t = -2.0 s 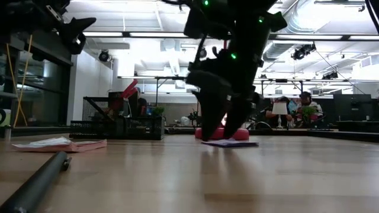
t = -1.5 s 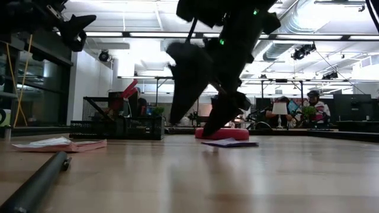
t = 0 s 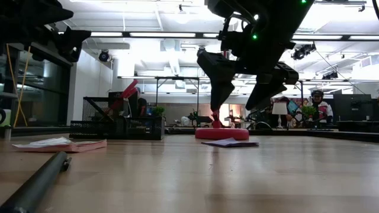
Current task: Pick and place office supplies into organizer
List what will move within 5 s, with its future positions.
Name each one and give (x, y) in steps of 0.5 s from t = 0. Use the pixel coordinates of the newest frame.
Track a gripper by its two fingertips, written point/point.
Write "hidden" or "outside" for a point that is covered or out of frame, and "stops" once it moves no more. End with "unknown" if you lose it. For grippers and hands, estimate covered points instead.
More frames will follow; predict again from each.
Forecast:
robot's right gripper: (212, 110)/(245, 109) (197, 98)/(232, 105) (192, 119)/(229, 126) (199, 128)/(235, 131) (205, 139)/(241, 137) (205, 146)/(240, 143) (203, 146)/(241, 145) (204, 152)/(241, 150) (205, 146)/(241, 140) (207, 147)/(244, 142) (207, 151)/(245, 150)

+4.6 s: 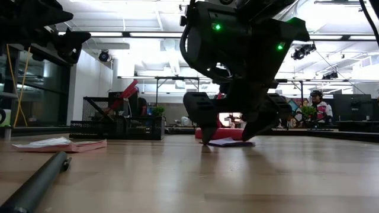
purple sticky note pad: (229, 143) (227, 142) (219, 140) (211, 140) (208, 140) (202, 139) (197, 138) (199, 138) (196, 137) (184, 134) (172, 125)
robot's right gripper: (208, 147)/(245, 143) (205, 151)/(243, 150) (199, 145)/(235, 148) (188, 138)/(224, 142) (187, 140)/(222, 144) (185, 138)/(217, 144) (180, 137)/(207, 143) (179, 139)/(206, 141) (183, 142)/(209, 142) (184, 140)/(185, 140) (168, 118)/(168, 118)

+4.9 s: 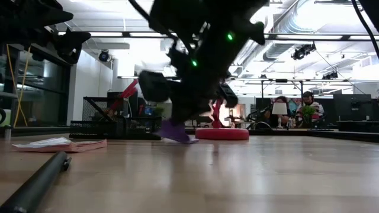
purple sticky note pad: (175, 133) (160, 93) (155, 93) (147, 102) (142, 116) (141, 126) stops
robot's right gripper: (173, 125)/(174, 125) (162, 84)/(163, 84) (161, 84)/(161, 84) (146, 86)/(146, 86) (141, 126)/(142, 126) (132, 125)/(141, 115) (108, 105)/(128, 98) (43, 74)/(83, 87) (51, 129)/(89, 129) (51, 139)/(91, 134) (44, 159)/(85, 149)

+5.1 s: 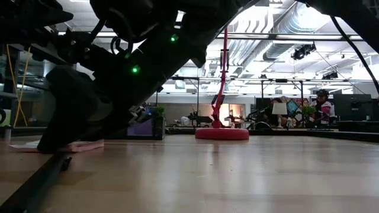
pink sticky note pad: (58, 146) (63, 143) (67, 141) (75, 139) (87, 140) (92, 140) (92, 140) (91, 140) (101, 133) (123, 123) (141, 107)
robot's right gripper: (45, 160)/(85, 150) (58, 153)/(92, 145) (60, 144)/(92, 138) (65, 134)/(82, 131) (76, 128)/(83, 127) (73, 124)/(84, 123) (68, 136)/(94, 127) (74, 150)/(90, 144) (97, 145)/(97, 145) (114, 102)/(114, 102) (139, 87)/(139, 87)

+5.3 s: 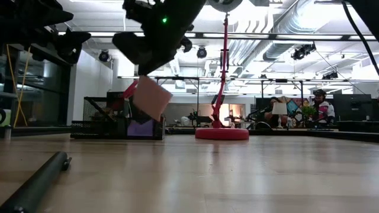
pink sticky note pad: (152, 98) (159, 92) (158, 98) (151, 114) (142, 124) (141, 132) stops
robot's right gripper: (142, 76)/(142, 76) (150, 73)/(150, 73) (147, 81)/(147, 81) (134, 111)/(134, 111) (125, 111)/(125, 111) (118, 108)/(128, 106) (75, 99)/(97, 99) (12, 54)/(52, 67) (133, 12)/(141, 29) (258, 41)/(255, 52) (288, 32)/(282, 44)

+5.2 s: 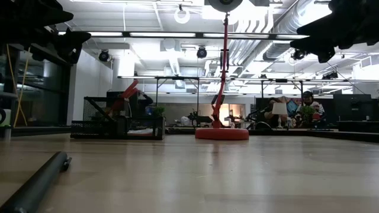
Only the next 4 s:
robot's left gripper: (90, 32)/(73, 15) (90, 32)/(73, 15) (96, 37)/(85, 21) (98, 62)/(91, 46) (89, 67)/(87, 53) (77, 43)/(72, 28) (57, 82)/(63, 64) (15, 107)/(35, 94) outside/(6, 92)

